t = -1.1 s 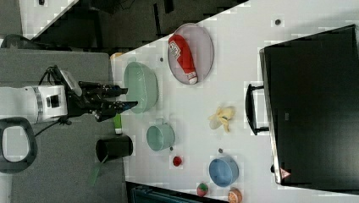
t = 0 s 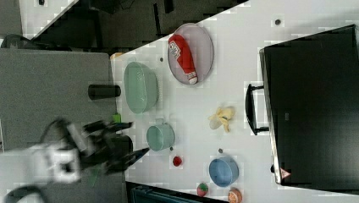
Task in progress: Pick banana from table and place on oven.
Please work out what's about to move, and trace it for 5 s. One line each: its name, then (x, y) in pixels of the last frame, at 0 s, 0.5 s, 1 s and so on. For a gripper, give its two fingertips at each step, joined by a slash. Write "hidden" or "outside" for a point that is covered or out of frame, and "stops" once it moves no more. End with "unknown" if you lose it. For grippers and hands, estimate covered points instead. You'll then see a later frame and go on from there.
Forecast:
peeled toy banana: (223, 118) (223, 118) (223, 118) (223, 117) (218, 117) (185, 119) (152, 121) (196, 119) (247, 117) (274, 110) (279, 101)
black robot gripper: (132, 124)/(149, 149) (163, 116)/(179, 137) (194, 107)/(208, 125) (212, 108)/(222, 121) (215, 115)/(221, 122) (181, 117)/(188, 125) (147, 118)/(155, 129) (189, 116)/(198, 128) (238, 114)/(248, 126) (265, 107)/(277, 123) (270, 95)/(285, 117)

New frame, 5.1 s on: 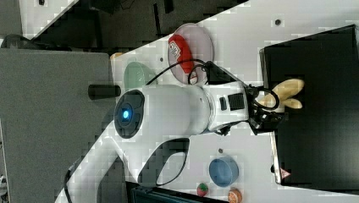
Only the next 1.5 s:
black robot gripper: (271, 93)/(287, 116) (200, 107)/(213, 133) (128, 121)/(139, 151) (96, 132)/(104, 158)

